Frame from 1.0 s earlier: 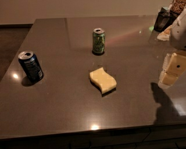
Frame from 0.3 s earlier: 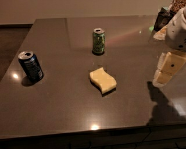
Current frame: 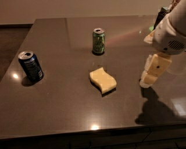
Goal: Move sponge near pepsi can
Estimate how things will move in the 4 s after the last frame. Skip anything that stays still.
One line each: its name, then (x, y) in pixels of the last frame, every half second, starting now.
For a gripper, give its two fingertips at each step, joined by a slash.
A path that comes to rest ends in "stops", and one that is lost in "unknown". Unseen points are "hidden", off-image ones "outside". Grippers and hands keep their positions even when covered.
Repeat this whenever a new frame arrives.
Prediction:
yellow sponge: (103, 81) (103, 81) (103, 81) (103, 81) (103, 82) (100, 82) (92, 77) (77, 75) (61, 75)
robot gripper: (143, 86)/(145, 40) (122, 90)/(129, 50) (108, 95)/(117, 58) (101, 100)/(111, 65) (98, 98)/(107, 73) (94, 92)/(101, 77) (87, 85)/(93, 72) (71, 82)/(77, 70) (56, 83)/(62, 70)

